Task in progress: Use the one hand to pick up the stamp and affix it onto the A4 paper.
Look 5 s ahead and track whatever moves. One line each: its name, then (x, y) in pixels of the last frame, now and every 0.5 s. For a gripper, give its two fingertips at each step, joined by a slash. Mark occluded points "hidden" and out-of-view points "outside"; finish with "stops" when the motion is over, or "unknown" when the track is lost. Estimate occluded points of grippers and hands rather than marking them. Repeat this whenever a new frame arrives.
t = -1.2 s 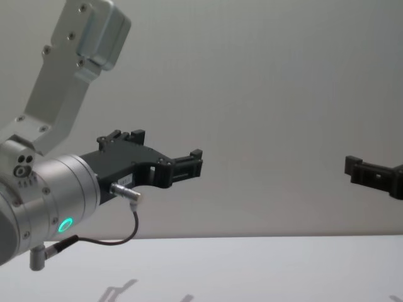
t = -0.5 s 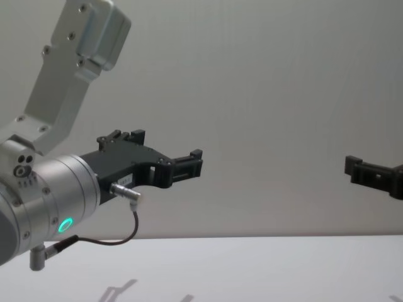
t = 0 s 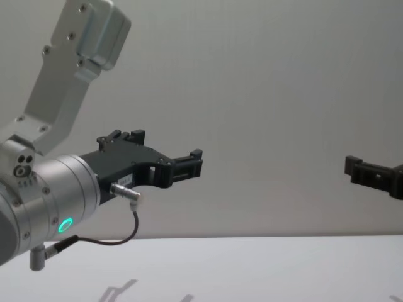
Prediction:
right gripper: (350, 164)/(402, 145) (350, 164)/(402, 145) (359, 171)/(402, 151) outside outside outside outside outside outside outside outside

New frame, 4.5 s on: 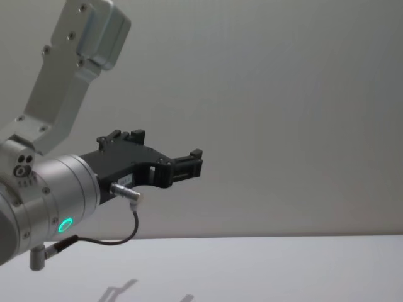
wooden block stamp: hidden hidden hidden (402, 296) hidden hidden hidden hidden (353, 258) (386, 237) hidden
right gripper: outside outside outside outside outside outside outside outside (346, 259)/(366, 249) (380, 237)/(400, 227) outside

